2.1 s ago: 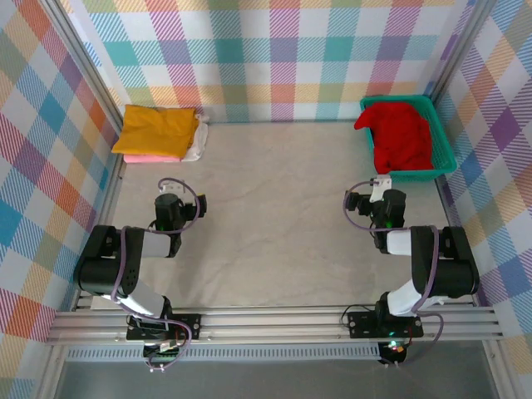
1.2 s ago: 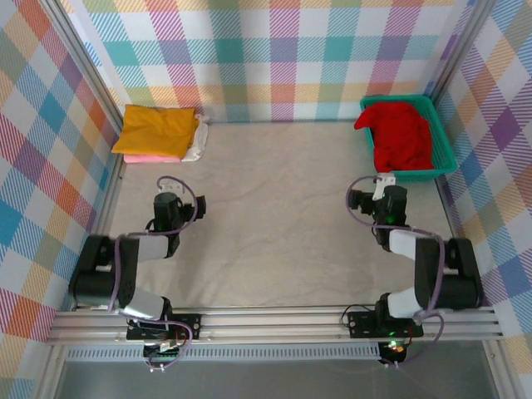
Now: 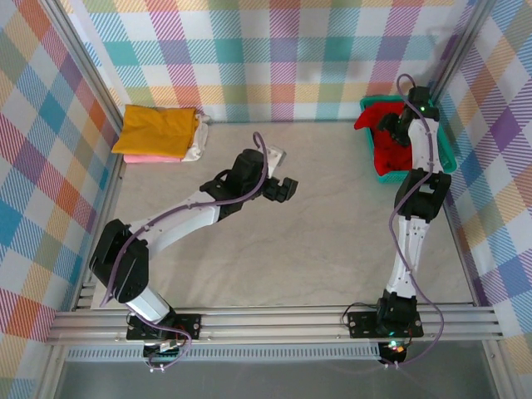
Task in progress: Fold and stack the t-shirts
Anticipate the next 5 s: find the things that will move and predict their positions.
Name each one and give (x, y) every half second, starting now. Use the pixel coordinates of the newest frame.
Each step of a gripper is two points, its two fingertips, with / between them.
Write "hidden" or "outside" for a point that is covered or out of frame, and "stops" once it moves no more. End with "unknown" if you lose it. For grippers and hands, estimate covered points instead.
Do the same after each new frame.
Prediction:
red t-shirt: (399, 136) (399, 136) (399, 136) (399, 136) (398, 136) (395, 134) (299, 122) (258, 179) (239, 204) (244, 202) (252, 202)
robot's left gripper: (266, 168)/(292, 181) (258, 174)/(285, 186) (253, 171)/(280, 184) (253, 172)/(281, 184) (254, 172)/(281, 184) (256, 168)/(283, 180) (246, 161)/(276, 172) (213, 175)/(244, 180) (233, 205)/(251, 210) (255, 184)/(256, 184) (271, 169)/(271, 169)
robot's right gripper: (382, 129)/(397, 140) (382, 137)/(382, 137) (400, 109)/(400, 110) (383, 139)/(396, 150) (381, 154)/(381, 154) (398, 115)/(398, 115) (322, 66)/(326, 66) (298, 127)/(316, 130) (268, 184)/(283, 185) (274, 193)/(288, 192) (265, 207)/(278, 200)

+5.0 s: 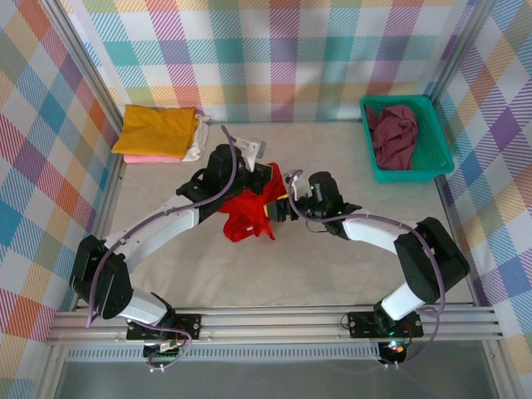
red t-shirt: (252, 202) (250, 198) (254, 188) (274, 198) (298, 228) (298, 228) (301, 227) (304, 227) (294, 221) (272, 216) (263, 219)
robot's left gripper: (271, 169)/(271, 169) (251, 162)/(251, 162) (224, 154)/(224, 154) (214, 62)/(214, 62) (260, 133)/(264, 135) (194, 218)/(217, 215) (201, 250)/(217, 245) (216, 243)/(216, 243) (190, 210)/(190, 210) (153, 169)/(153, 169) (130, 175)/(131, 175)
robot's right gripper: (265, 207)/(278, 200) (262, 218)/(267, 214) (308, 171)/(308, 170) (348, 148)/(349, 148) (372, 169)/(395, 174) (327, 210)/(350, 210) (302, 241)/(322, 239) (305, 238)/(307, 238) (321, 207)/(321, 207) (340, 186)/(340, 186) (357, 184)/(357, 184)

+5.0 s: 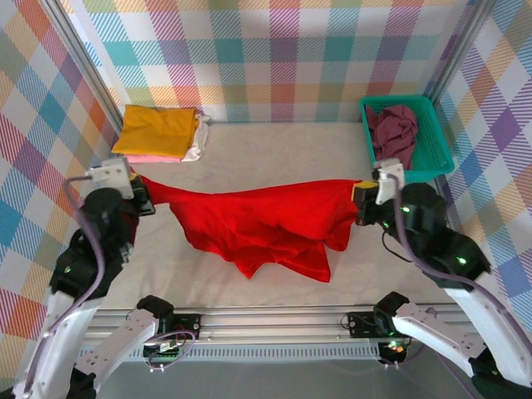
red t-shirt: (263, 219) (226, 203) (256, 208) (278, 217) stops
robot's left gripper: (131, 175)/(132, 175) (64, 102)/(64, 102) (210, 85)/(212, 86) (196, 97)/(225, 106) (221, 149)/(242, 149) (232, 139)/(250, 137) (238, 141)/(251, 138) (243, 137)/(253, 135) (254, 129)/(261, 127) (281, 124)/(288, 123) (227, 119)/(236, 116)
robot's right gripper: (357, 184)/(357, 184) (368, 170)/(368, 170) (343, 127)/(349, 127) (330, 117)/(356, 121) (319, 184)/(331, 185) (321, 181)/(333, 182) (321, 182)/(333, 182) (321, 182)/(335, 182) (322, 183)/(336, 183) (323, 183)/(338, 183) (329, 189)/(329, 189)

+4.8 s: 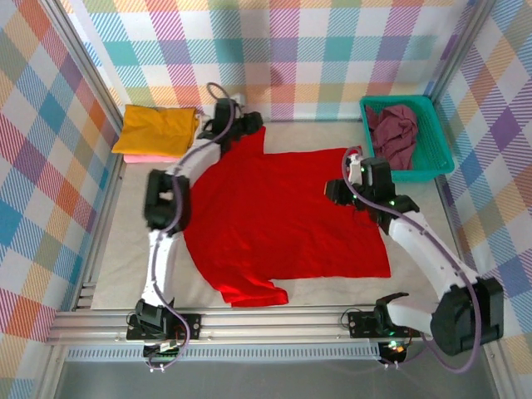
red t-shirt: (278, 216) (278, 216) (278, 216) (275, 208) (274, 202) stops
robot's left gripper: (252, 121)/(261, 118) (220, 165)/(223, 164) (223, 178)/(224, 178) (230, 159)/(230, 159) (229, 150)/(233, 149) (206, 201)/(220, 197) (208, 282)/(222, 279) (219, 292)/(232, 289) (222, 299)/(232, 297) (219, 288)/(219, 288) (212, 279)/(212, 279)
robot's right gripper: (328, 187)/(334, 187) (330, 183)/(330, 183) (331, 188)/(331, 188) (327, 173)/(327, 173) (326, 168)/(330, 170) (343, 207)/(356, 210) (346, 217)/(361, 220) (344, 214)/(360, 218) (344, 213)/(359, 217) (351, 216)/(367, 222) (374, 240)/(384, 255)

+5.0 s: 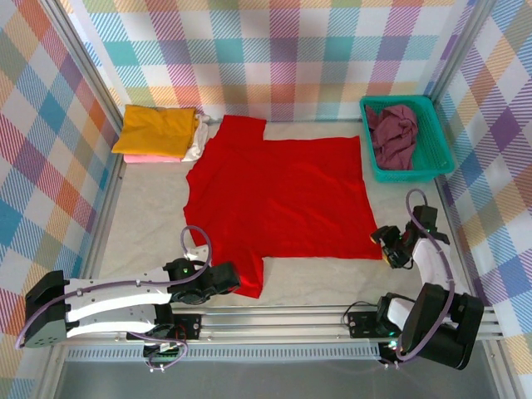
robot's left gripper: (212, 279)/(212, 279) (211, 279)/(212, 279) (213, 278)/(213, 278) (214, 278)/(214, 278) (214, 278)/(214, 278) (214, 278)/(214, 278) (213, 277)/(214, 277) (213, 277)/(213, 277) (213, 277)/(213, 277) (208, 275)/(208, 275) (198, 262)/(198, 262)
robot's right gripper: (374, 239)/(384, 255) (370, 245)/(378, 258) (374, 249)/(381, 263) (375, 253)/(380, 263) (377, 256)/(380, 263) (379, 246)/(382, 251) (380, 240)/(383, 247) (377, 247)/(384, 258) (380, 254)/(383, 257) (373, 251)/(373, 251) (376, 245)/(376, 245)

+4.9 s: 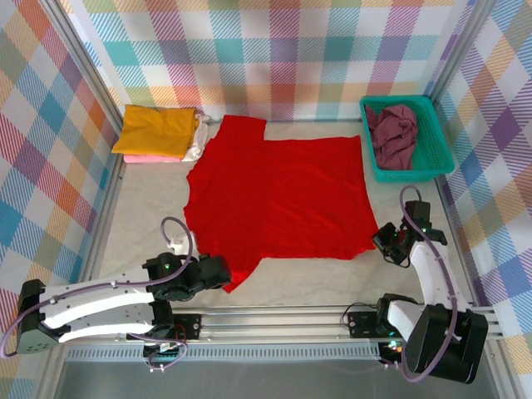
red t-shirt: (274, 200) (276, 196) (277, 193) (277, 189) (277, 186) (277, 183) stops
robot's left gripper: (200, 262)/(200, 262) (191, 247)/(191, 247) (188, 227)/(189, 227) (202, 195)/(202, 195) (201, 182)/(201, 182) (206, 171)/(206, 171) (201, 168)/(201, 168) (201, 166)/(201, 166) (200, 165)/(200, 165) (196, 146)/(209, 150) (197, 178)/(215, 179)
robot's right gripper: (377, 244)/(377, 244) (375, 245)/(375, 245) (374, 234)/(374, 234) (377, 222)/(377, 222) (377, 216)/(377, 216) (377, 211)/(377, 211) (372, 205)/(372, 205) (372, 205)/(372, 205) (372, 202)/(372, 202) (373, 182)/(378, 187) (358, 195)/(365, 199)

